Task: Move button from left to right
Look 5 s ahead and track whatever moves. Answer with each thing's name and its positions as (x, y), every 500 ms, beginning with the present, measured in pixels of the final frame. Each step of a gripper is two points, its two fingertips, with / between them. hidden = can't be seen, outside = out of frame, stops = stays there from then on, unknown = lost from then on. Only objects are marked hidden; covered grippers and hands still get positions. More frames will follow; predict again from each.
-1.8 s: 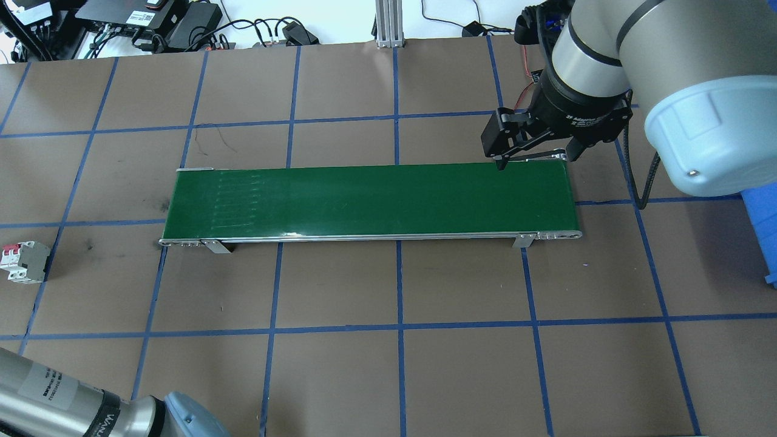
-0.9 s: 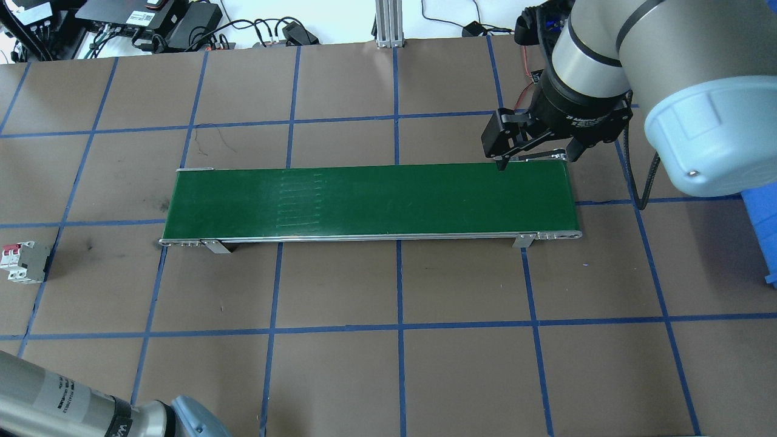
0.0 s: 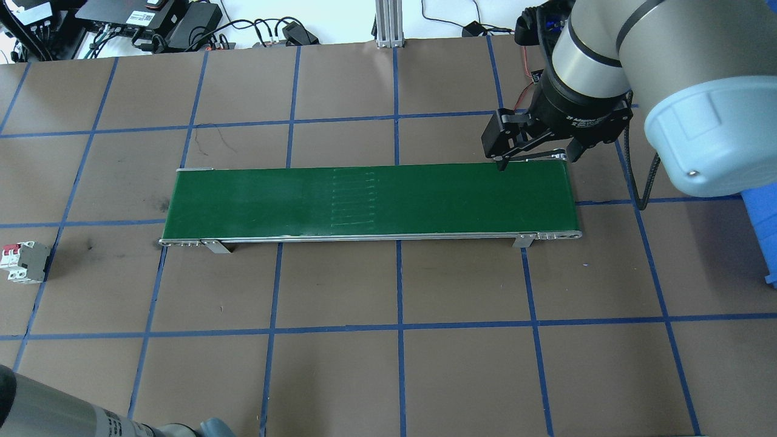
green-capped push button: hidden (53, 150) (118, 189) (148, 232) (153, 228) (173, 219) (185, 208) (190, 204) (198, 205) (213, 206) (246, 205)
robot's left gripper: outside (44, 156)/(44, 156) (106, 192)/(106, 192) (136, 238)/(136, 238) (142, 234)/(142, 234) (165, 221)/(165, 221) (180, 214)/(180, 214) (187, 211)/(187, 211) (186, 212)/(207, 210) (182, 209)/(229, 207) (171, 191)/(221, 187)

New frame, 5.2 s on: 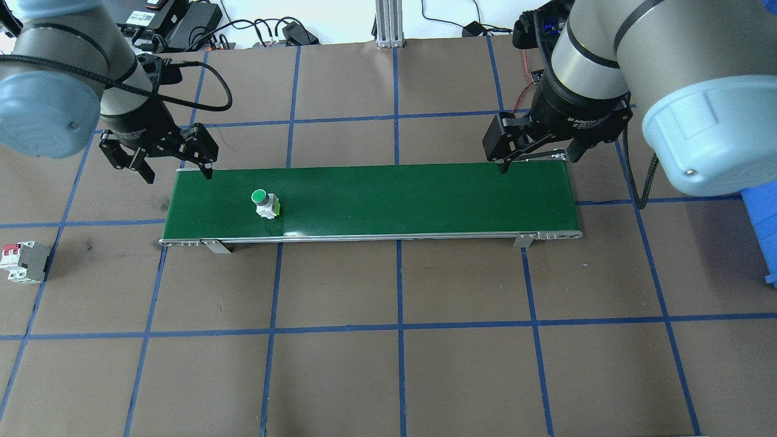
green-capped push button: (266, 204) (304, 204) (340, 203) (378, 201) (415, 200) (452, 200) (497, 195) (548, 185) (666, 155) hidden hidden
robot's left gripper: (155, 180)/(209, 176) (130, 162)/(191, 158) (125, 155)/(191, 154) (134, 151)/(200, 151) (132, 149)/(199, 150) stops
robot's right gripper: (503, 166)/(568, 157) (499, 165)/(562, 155) (489, 182)/(545, 174) (485, 185)/(536, 183) (461, 180)/(512, 185) (447, 180)/(491, 184) (491, 199)/(491, 199) (547, 187)/(547, 187) (671, 154)/(671, 154) outside outside

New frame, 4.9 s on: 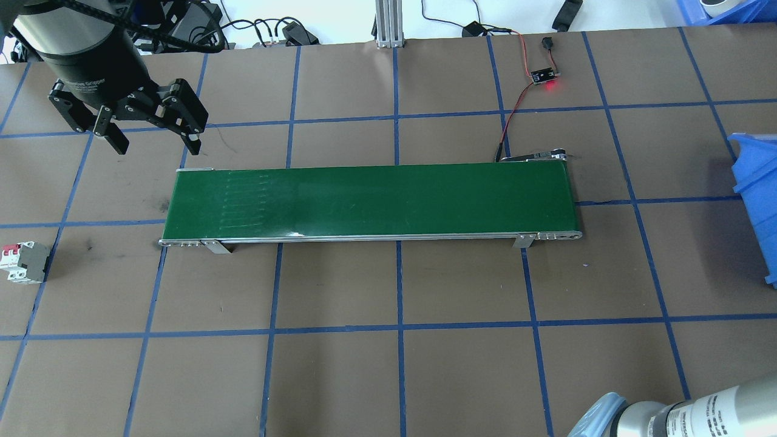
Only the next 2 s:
robot's right gripper: outside outside outside outside (703, 165)/(742, 134)

